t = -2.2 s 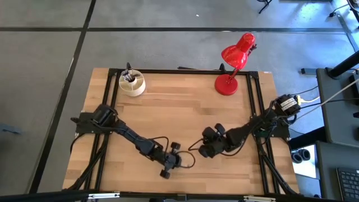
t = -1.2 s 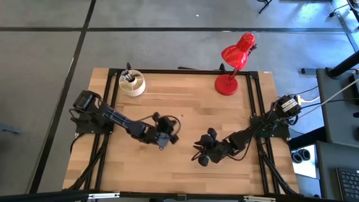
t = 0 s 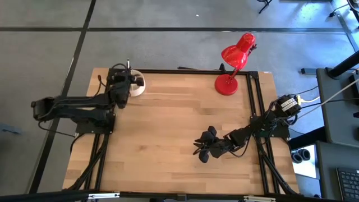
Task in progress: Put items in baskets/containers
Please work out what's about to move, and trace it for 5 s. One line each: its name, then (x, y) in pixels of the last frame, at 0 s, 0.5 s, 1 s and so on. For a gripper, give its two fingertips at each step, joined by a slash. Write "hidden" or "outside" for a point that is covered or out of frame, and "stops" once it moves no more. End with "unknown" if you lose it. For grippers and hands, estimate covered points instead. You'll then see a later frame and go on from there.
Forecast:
white pen with dark cap: (128, 67) (127, 66) (127, 63) (131, 64) (132, 65) (134, 67) hidden (168, 68) (165, 61) (163, 59) (162, 58)
grey marker: (128, 70) (127, 69) (127, 68) (131, 70) (131, 70) (133, 73) stops
robot's left gripper: (128, 68)/(130, 68) (126, 66)/(127, 66) (128, 64)/(129, 64) (131, 64)/(132, 64) (131, 64)/(133, 65) (132, 65)/(136, 66) (128, 68)/(133, 69) (138, 84)/(142, 86) (155, 109)/(156, 112) (164, 125)/(164, 126) (156, 117)/(156, 117)
robot's right gripper: (194, 145)/(195, 142) (194, 145)/(195, 142) (194, 144)/(194, 141) (194, 144)/(194, 142) (194, 146)/(195, 143) (194, 146)/(195, 143) (194, 146)/(195, 143) (194, 146)/(195, 143) (189, 140)/(190, 137) (189, 128)/(189, 125) (197, 123)/(197, 123)

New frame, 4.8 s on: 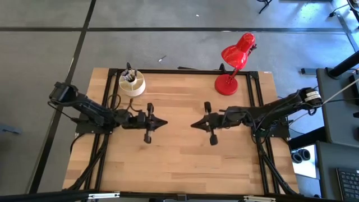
robot's left gripper: (168, 122)/(168, 123) (143, 110)/(143, 110) (140, 110)/(140, 110) (136, 108)/(136, 108) (143, 108)/(143, 108) (154, 110)/(154, 110) (148, 114)/(148, 114) (139, 114)/(139, 114) (135, 113)/(135, 114) (140, 117)/(140, 117) (140, 117)/(140, 117)
robot's right gripper: (191, 125)/(191, 125) (211, 122)/(211, 122) (223, 122)/(223, 122) (229, 122)/(228, 121) (223, 116)/(223, 116) (204, 115)/(204, 115) (208, 126)/(208, 126) (225, 128)/(225, 127) (232, 128)/(232, 128) (226, 124)/(226, 123) (226, 122)/(225, 122)

